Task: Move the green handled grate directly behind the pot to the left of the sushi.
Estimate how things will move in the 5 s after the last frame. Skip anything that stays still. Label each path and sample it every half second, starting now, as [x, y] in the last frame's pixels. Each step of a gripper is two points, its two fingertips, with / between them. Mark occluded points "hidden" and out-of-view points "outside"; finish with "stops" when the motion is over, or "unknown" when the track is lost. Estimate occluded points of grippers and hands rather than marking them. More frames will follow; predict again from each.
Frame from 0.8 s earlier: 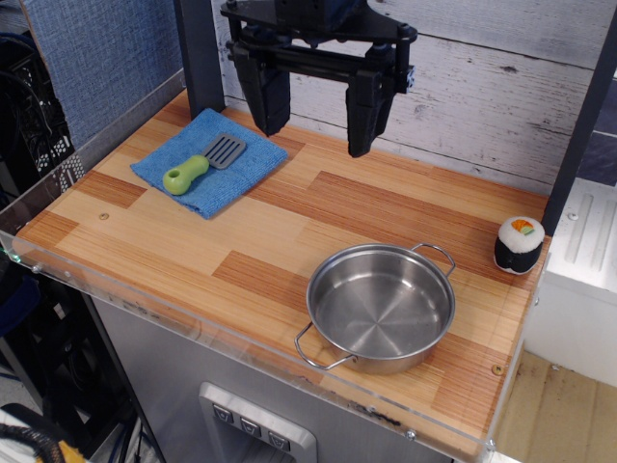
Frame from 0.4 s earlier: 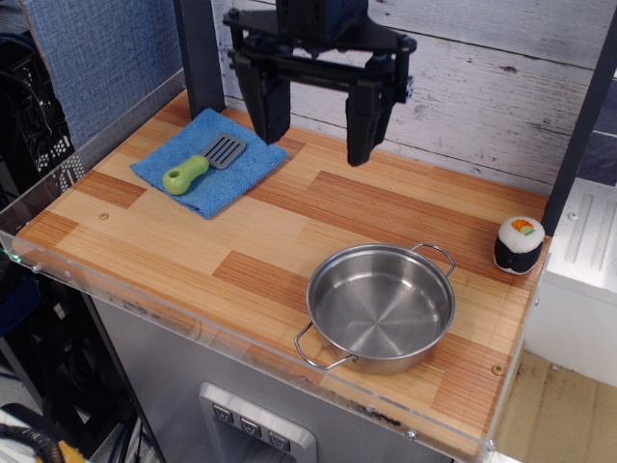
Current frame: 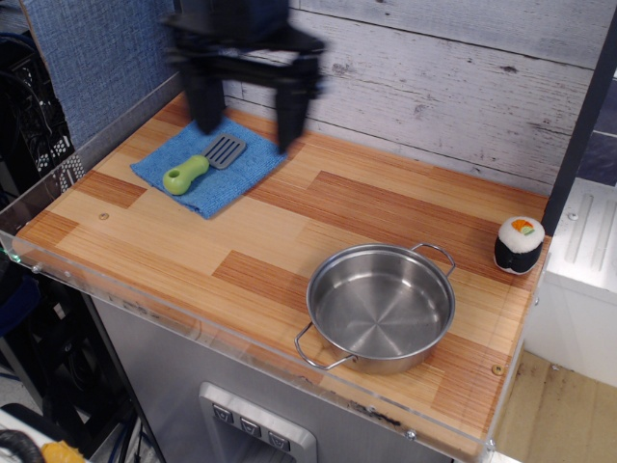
green-handled grey spatula: [204, 164] [204, 164] [204, 164] [204, 164] [207, 166] [205, 156] [181, 91] [349, 116] [461, 176] [477, 201] [442, 190]
black robot gripper: [207, 132]/[284, 151] [175, 144]/[232, 167] [160, 154]/[205, 179] [170, 161]/[216, 184] [179, 166]/[213, 183] [181, 157]/[203, 168] [154, 94]/[180, 103] [327, 125]/[359, 131] [437, 188]/[473, 196] [452, 215]/[485, 225] [419, 203]/[451, 213]

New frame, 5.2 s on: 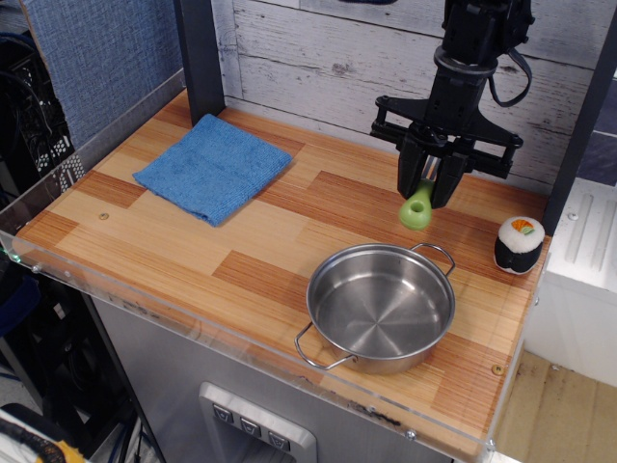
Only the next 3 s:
green-handled grey spatula: [428, 185] [451, 224] [448, 231] stops
black robot gripper: [407, 197]/[438, 206] [426, 230]/[463, 242] [403, 197]/[468, 219] [388, 171]/[466, 196] [377, 150]/[459, 173] [367, 128]/[452, 149] [361, 116]/[448, 135]

